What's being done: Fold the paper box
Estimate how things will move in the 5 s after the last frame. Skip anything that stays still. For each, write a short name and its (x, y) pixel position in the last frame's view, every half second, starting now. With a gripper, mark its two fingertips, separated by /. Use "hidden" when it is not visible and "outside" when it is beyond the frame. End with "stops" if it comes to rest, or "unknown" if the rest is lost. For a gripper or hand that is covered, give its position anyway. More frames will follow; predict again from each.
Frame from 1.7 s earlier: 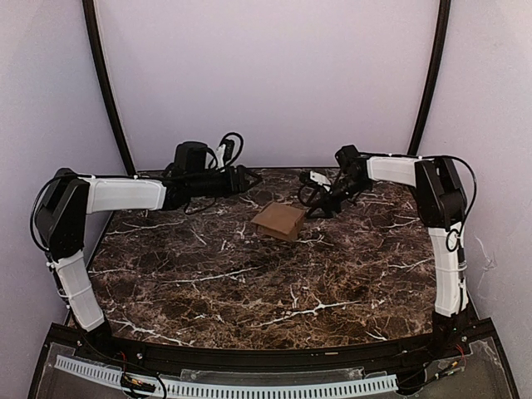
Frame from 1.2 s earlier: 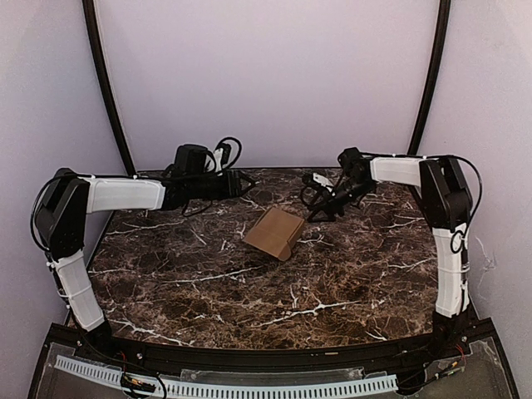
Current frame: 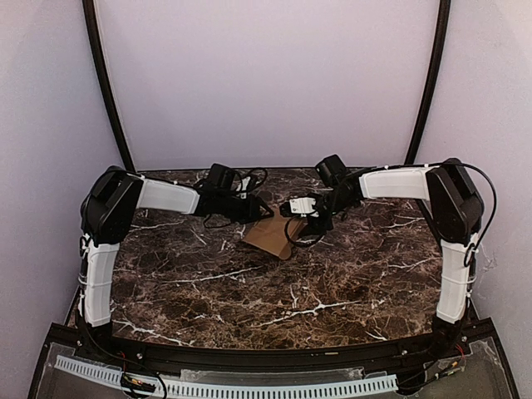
brown cardboard box: (274, 234) (270, 236) (266, 239) (262, 241) (262, 241) (261, 242) (264, 236) stops
left gripper: (274, 213)/(273, 215) (271, 206)/(270, 209) (269, 200)/(268, 202) (266, 193)/(266, 195) (263, 204)/(263, 206) (260, 215)/(259, 217) (255, 209)/(254, 212) (258, 211)/(257, 213) (255, 214)/(254, 216) (246, 214)/(246, 216) (237, 206)/(237, 209)
right gripper: (298, 233)/(300, 236) (302, 238)/(305, 241) (306, 243)/(309, 247) (311, 248)/(314, 252) (300, 245)/(303, 248) (289, 241)/(292, 244) (287, 235)/(290, 239) (273, 251)/(277, 255) (257, 271)/(262, 275) (253, 287)/(257, 291) (248, 290)/(252, 295)

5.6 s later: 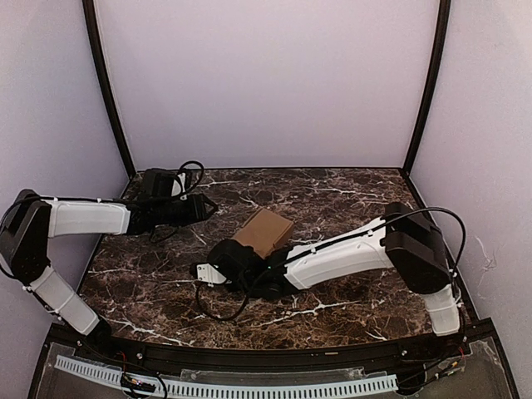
brown cardboard box: (263, 235) hidden hidden hidden (263, 235) (264, 235) (266, 233) (263, 232) (258, 241) (257, 260) (257, 259)
left gripper: (218, 206)/(218, 209) (216, 206)/(216, 208) (214, 205)/(214, 208) (217, 221)/(217, 224) (225, 243)/(225, 247) (247, 254)/(250, 263) (257, 243)/(267, 258) (252, 238)/(258, 251) (241, 238)/(241, 241) (232, 251)/(232, 255) (237, 245)/(235, 248)
right gripper: (227, 287)/(231, 291) (233, 272)/(237, 276) (239, 258)/(243, 262) (264, 224)/(267, 228) (292, 190)/(294, 195) (282, 210)/(285, 213) (282, 214)/(284, 218) (286, 208)/(288, 211) (297, 197)/(298, 199) (293, 216)/(295, 219) (279, 245)/(282, 248)

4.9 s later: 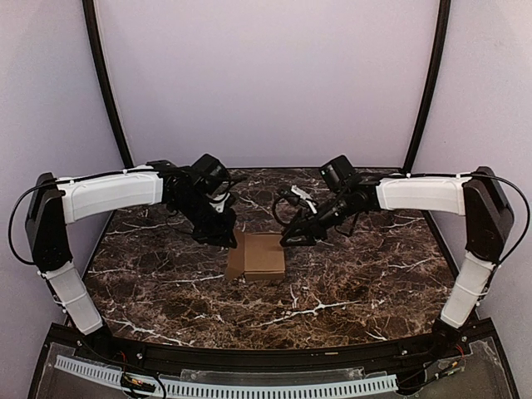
brown cardboard box: (257, 257) (258, 263) (254, 264) (267, 251) (277, 248) (285, 249) stops
left gripper: (236, 244)/(234, 247) (239, 249)/(237, 252) (221, 220)/(220, 223) (204, 245)/(203, 248) (225, 248)/(224, 250) (253, 242)/(253, 245) (259, 191)/(259, 193) (276, 212)/(275, 215) (279, 221)/(278, 223) (275, 233)/(274, 237) (268, 238)/(267, 240)
right gripper: (280, 242)/(283, 245) (276, 253)/(278, 257) (275, 254)/(278, 257) (284, 250)/(287, 254) (298, 261)/(301, 264) (319, 251)/(321, 255) (320, 239)/(322, 242) (310, 267)/(312, 270) (297, 272)/(300, 276) (300, 265)/(303, 269) (308, 260)/(311, 263)

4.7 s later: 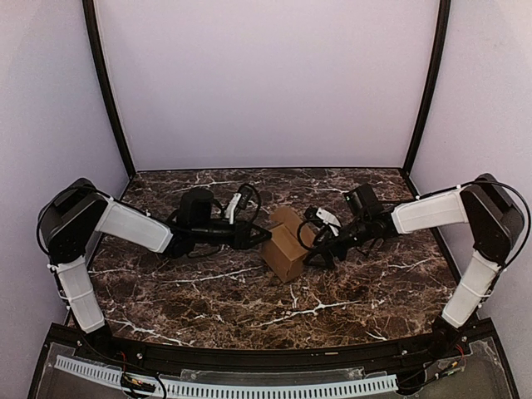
brown cardboard box: (288, 246) (287, 249) (287, 249) (287, 249) (287, 249) (288, 250) (288, 251) (289, 251) (290, 253) (291, 255) (290, 259)
left gripper: (272, 234)/(271, 237) (265, 241)/(264, 243) (270, 212)/(269, 215) (273, 214)/(273, 217) (277, 215)/(276, 219) (277, 217)/(275, 221) (277, 218)/(276, 222) (278, 219)/(276, 222) (278, 221)/(276, 225) (278, 225)/(276, 228) (276, 230)/(275, 234)
right gripper: (303, 261)/(307, 264) (312, 259)/(314, 262) (318, 223)/(321, 227) (317, 236)/(319, 239) (311, 243)/(314, 246) (309, 245)/(312, 249) (309, 249)/(312, 253) (309, 251)/(312, 254) (308, 252)/(312, 256) (308, 255)/(312, 258) (308, 261)/(311, 264)

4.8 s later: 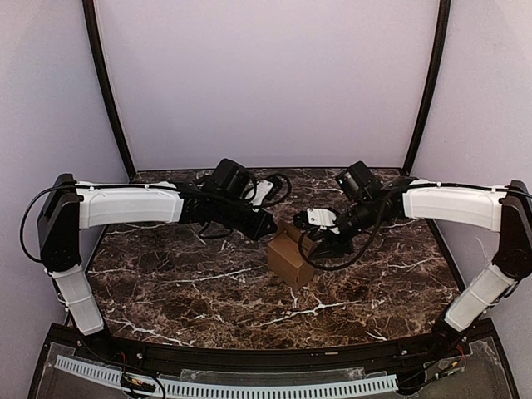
brown cardboard box: (292, 257) (288, 263) (287, 263) (288, 264) (286, 267) (285, 271) stops
left gripper: (278, 228)/(276, 231) (274, 235)/(272, 239) (271, 236)/(269, 239) (271, 236)/(269, 239) (269, 241)/(268, 244) (268, 246)/(266, 249) (266, 246)/(265, 249) (272, 236)/(271, 240) (274, 232)/(273, 235) (275, 228)/(274, 231) (277, 239)/(276, 242)
right gripper: (308, 256)/(312, 259) (308, 270)/(311, 273) (314, 268)/(317, 270) (307, 256)/(310, 259) (299, 266)/(303, 268) (292, 276)/(296, 278) (288, 282)/(292, 285) (291, 283)/(296, 286) (295, 283)/(299, 287) (298, 284)/(302, 287) (300, 285)/(304, 288)

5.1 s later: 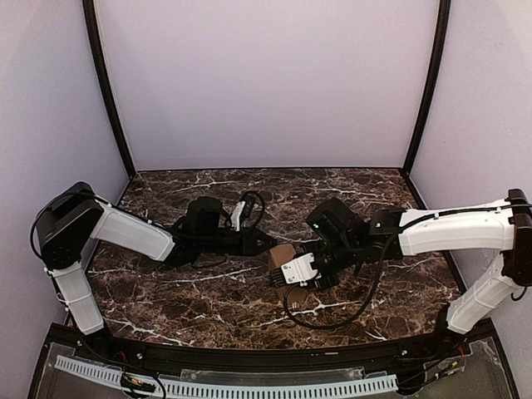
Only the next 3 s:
left gripper: (277, 241)/(276, 244) (278, 241)/(278, 244) (279, 241)/(279, 244) (280, 241)/(280, 244) (282, 241)/(281, 244) (282, 241)/(281, 244) (286, 215)/(286, 219)
right gripper: (300, 285)/(304, 288) (303, 279)/(308, 282) (298, 283)/(302, 287) (289, 287)/(293, 289) (283, 288)/(287, 290) (281, 287)/(285, 290) (308, 233)/(310, 236)

